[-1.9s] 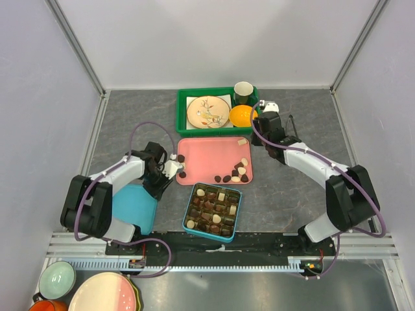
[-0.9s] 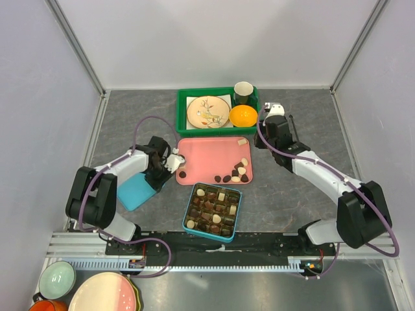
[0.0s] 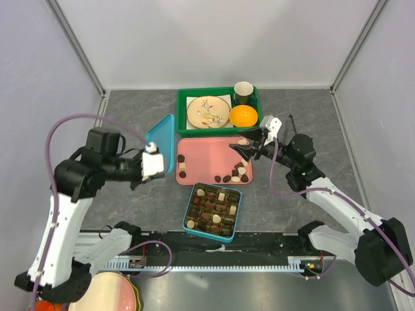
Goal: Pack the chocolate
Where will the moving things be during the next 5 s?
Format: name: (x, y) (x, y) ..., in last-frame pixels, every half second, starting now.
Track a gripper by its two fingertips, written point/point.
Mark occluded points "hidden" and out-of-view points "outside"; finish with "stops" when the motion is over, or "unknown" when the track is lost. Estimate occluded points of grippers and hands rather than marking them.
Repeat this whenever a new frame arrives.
blue square lid: (160, 146) (176, 161) (192, 175) (205, 186) (207, 189) (206, 187) (213, 180) (213, 196) (211, 210) (213, 208) (215, 206)
robot's left gripper: (166, 175)/(166, 175) (189, 194)/(189, 194) (194, 205)/(194, 205) (196, 207)/(196, 207) (196, 210)/(196, 210) (193, 191)/(185, 207) (146, 117)/(167, 142) (128, 120)/(150, 132) (144, 140)/(162, 152) (149, 142)/(165, 155) (150, 145)/(166, 159)
robot's right gripper: (230, 144)/(237, 132) (231, 159)/(236, 140) (229, 180)/(228, 163) (217, 194)/(213, 181) (211, 192)/(209, 187) (211, 189)/(210, 187) (217, 183)/(217, 181) (213, 198)/(213, 197) (215, 203)/(215, 203) (216, 201)/(217, 201) (220, 197)/(225, 196)

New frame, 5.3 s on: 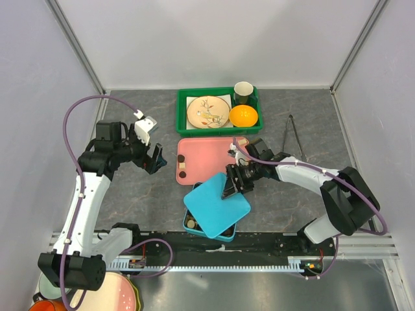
blue square lid: (217, 205) (215, 207) (215, 207) (215, 207) (213, 206) (210, 205) (210, 205) (209, 205) (207, 206) stops
robot's left gripper: (150, 148)/(166, 162) (152, 150)/(167, 164) (153, 158)/(167, 172) (157, 170)/(169, 185) (158, 174)/(169, 189) (157, 176)/(168, 191) (160, 171)/(172, 187) (164, 172)/(176, 188) (169, 179)/(179, 196) (168, 181)/(178, 199) (165, 181)/(175, 199)
robot's right gripper: (222, 197)/(231, 196) (226, 192)/(237, 189) (248, 180)/(248, 180) (252, 205)/(252, 205) (238, 197)/(238, 197) (251, 179)/(251, 179) (250, 199)/(250, 199) (247, 210)/(247, 210) (241, 202)/(241, 202) (240, 196)/(240, 196) (247, 199)/(247, 199)

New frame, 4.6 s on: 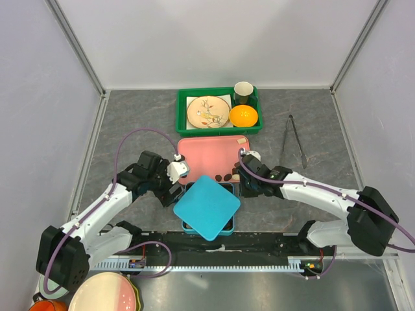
robot's left gripper: (167, 181)/(177, 199) (165, 182)/(175, 199) (164, 182)/(175, 199) (164, 184)/(175, 202) (168, 187)/(177, 205) (168, 189)/(177, 209) (170, 189)/(178, 209) (170, 190)/(178, 209) (165, 192)/(171, 212) (169, 201)/(171, 223) (173, 205)/(173, 227)
robot's right gripper: (241, 193)/(241, 193) (243, 205)/(243, 205) (242, 214)/(242, 214) (238, 205)/(238, 205) (238, 198)/(238, 198) (237, 191)/(237, 191) (236, 190)/(236, 190) (244, 198)/(244, 198) (240, 203)/(240, 203) (237, 207)/(237, 207) (235, 211)/(235, 211)

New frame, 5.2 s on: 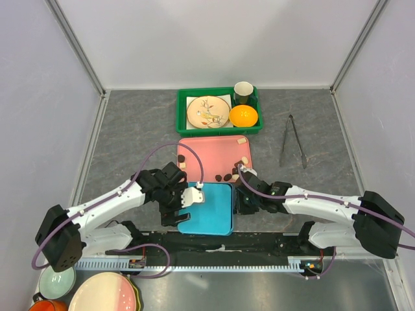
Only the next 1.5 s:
robot's left gripper: (175, 203)/(176, 225) (179, 199)/(181, 220) (178, 184)/(183, 206) (157, 162)/(169, 179)
robot's right gripper: (234, 212)/(234, 212) (235, 211)/(235, 211) (247, 191)/(251, 191) (241, 171)/(264, 167)

